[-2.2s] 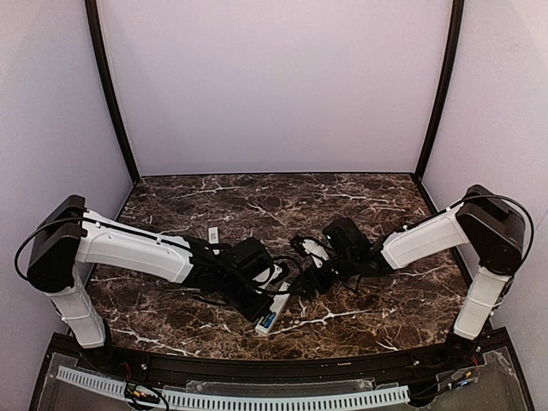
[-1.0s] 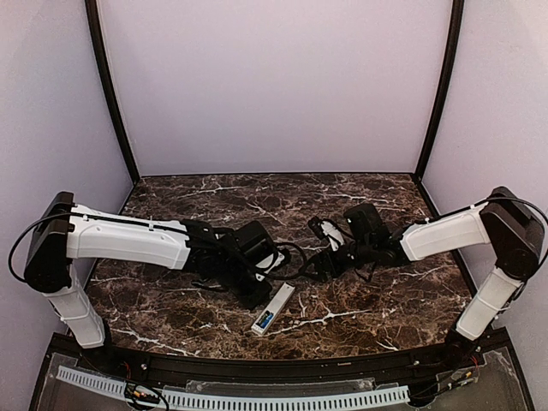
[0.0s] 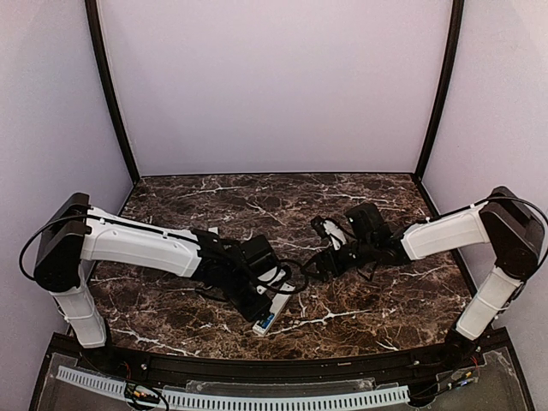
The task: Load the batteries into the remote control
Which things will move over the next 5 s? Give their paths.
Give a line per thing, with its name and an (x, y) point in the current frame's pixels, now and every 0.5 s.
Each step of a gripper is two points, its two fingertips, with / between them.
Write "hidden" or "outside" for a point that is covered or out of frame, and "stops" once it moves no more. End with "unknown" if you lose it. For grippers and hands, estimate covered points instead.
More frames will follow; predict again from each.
white battery cover: (214, 247) (214, 247) (214, 247) (214, 247) (214, 249) (217, 277) (220, 300) stops
robot's left gripper: (258, 308)/(266, 316) (205, 222)/(238, 230) (199, 243)/(225, 249) (207, 211)/(228, 214) (216, 221)/(230, 224) (206, 258)/(217, 261) (195, 283)/(208, 285) (182, 266)/(197, 264) (171, 256)/(189, 252) stops
robot's right gripper: (302, 270)/(319, 260) (318, 226)/(340, 214) (326, 231)/(347, 221) (321, 240)/(339, 229) (319, 245)/(335, 235) (314, 248)/(326, 240) (283, 271)/(291, 261) (245, 294)/(253, 279) (229, 304)/(238, 287) (234, 312)/(241, 298) (240, 316)/(245, 303)

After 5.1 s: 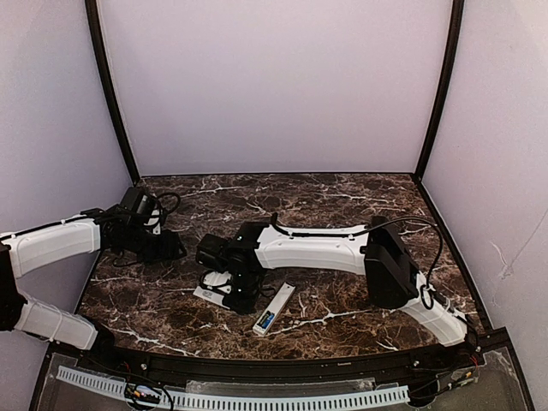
white battery cover: (220, 301) (221, 294) (222, 276) (222, 270) (218, 273) (234, 260) (247, 260) (255, 264) (282, 245) (286, 242) (288, 247)
robot's left gripper: (168, 257)/(186, 253) (174, 256)/(192, 251) (192, 263)/(205, 257) (202, 258)/(208, 254) (207, 250)/(208, 249) (225, 229)/(225, 229) (250, 230)/(250, 230) (256, 230)/(256, 231) (231, 217)/(248, 225) (256, 265)/(275, 277) (266, 263)/(281, 271)
robot's right gripper: (241, 314)/(245, 305) (248, 311)/(251, 302) (244, 293)/(249, 284) (245, 280)/(250, 272) (258, 281)/(271, 263) (259, 248)/(265, 241) (254, 253)/(256, 250) (255, 255)/(255, 255) (287, 235)/(288, 235) (289, 232)/(290, 233) (292, 238)/(292, 239)

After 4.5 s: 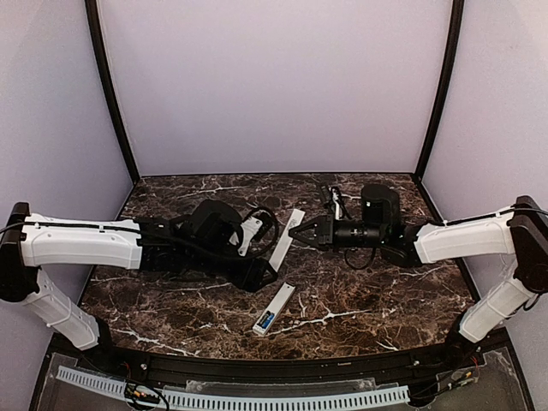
white battery cover: (286, 242) (288, 248) (280, 262) (271, 278) (267, 309) (272, 308) (274, 307) (274, 307) (274, 307) stops
robot's left gripper: (257, 265)/(276, 276) (266, 263)/(281, 271) (275, 263)/(284, 268) (257, 288)/(266, 293) (252, 327)/(262, 332) (259, 319)/(269, 323) (258, 321)/(268, 325) (258, 322)/(268, 326) (260, 322)/(270, 326) stops
robot's right gripper: (290, 233)/(290, 234) (292, 239)/(292, 239) (292, 237)/(292, 237) (301, 241)/(310, 245) (307, 253)/(315, 254) (302, 268)/(310, 268) (297, 275)/(303, 275) (293, 274)/(299, 274) (292, 279)/(298, 278) (291, 277)/(297, 276) (298, 264)/(305, 263)

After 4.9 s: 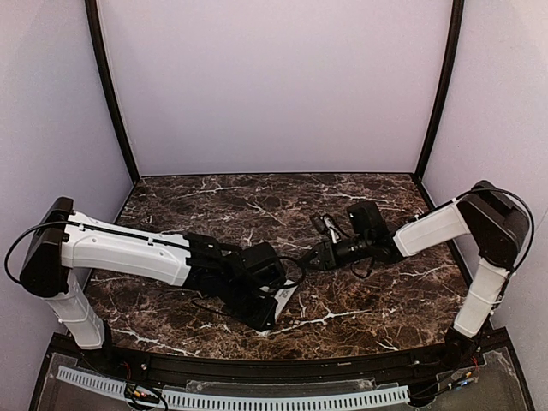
white battery cover: (277, 307) (285, 317) (286, 315) (282, 298) (271, 288) (269, 300) (278, 310) (285, 315) stops
robot's left gripper: (261, 321)/(272, 325) (279, 331)/(289, 335) (269, 335)/(279, 339) (265, 315)/(274, 321) (249, 301)/(258, 308) (252, 308)/(261, 315) (252, 312)/(262, 319) (265, 307)/(278, 319) (278, 318)/(291, 330) (277, 316)/(291, 328) (276, 316)/(286, 323)
robot's right gripper: (298, 264)/(304, 264) (301, 265)/(308, 265) (303, 265)/(309, 265) (303, 265)/(309, 265) (301, 266)/(307, 266) (300, 268)/(306, 269) (294, 267)/(299, 268) (304, 270)/(309, 270) (308, 272)/(313, 272) stops

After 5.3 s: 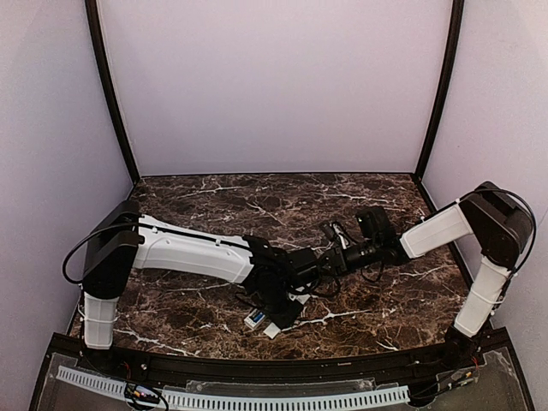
robot's left gripper: (278, 316)/(290, 325) (280, 316)/(287, 322) (270, 312)/(284, 324) (271, 323)/(284, 336) (269, 323)/(280, 334) (270, 326)/(279, 334) (272, 321)/(279, 328) (270, 312)/(277, 319) (277, 312)/(290, 325) (284, 300)/(297, 312) (288, 305)/(299, 315)
robot's right gripper: (310, 270)/(315, 271) (313, 265)/(318, 265) (313, 265)/(318, 266) (315, 270)/(320, 270) (317, 269)/(322, 270) (318, 268)/(324, 268) (318, 268)/(324, 268) (318, 269)/(323, 270) (319, 279)/(323, 279) (328, 273)/(332, 274) (335, 270)/(340, 271)

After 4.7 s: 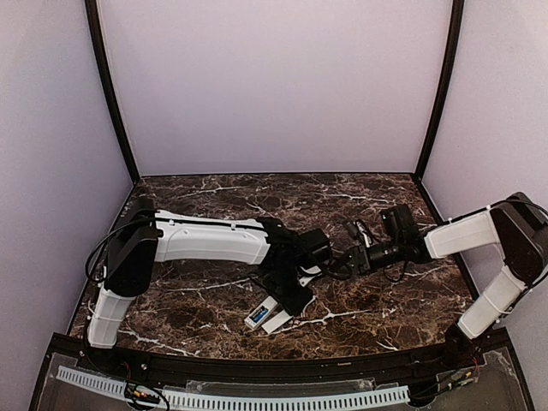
white battery cover: (289, 312) (289, 312) (289, 314) (289, 318) (290, 321) (290, 320) (290, 319) (290, 319) (286, 324) (276, 337) (268, 345)
robot's left gripper: (287, 302)/(299, 314) (287, 306)/(298, 317) (285, 310)/(294, 318) (284, 311)/(295, 322) (285, 319)/(291, 325) (275, 307)/(289, 321) (252, 307)/(270, 319) (245, 295)/(264, 305) (235, 306)/(252, 315) (230, 295)/(248, 304) (214, 279)/(232, 284)
robot's right gripper: (331, 269)/(336, 269) (337, 268)/(342, 269) (341, 265)/(346, 266) (342, 264)/(347, 265) (343, 265)/(348, 266) (343, 264)/(347, 265) (323, 287)/(328, 285) (302, 294)/(310, 284) (301, 312)/(306, 297) (296, 346)/(297, 327) (288, 347)/(287, 326)

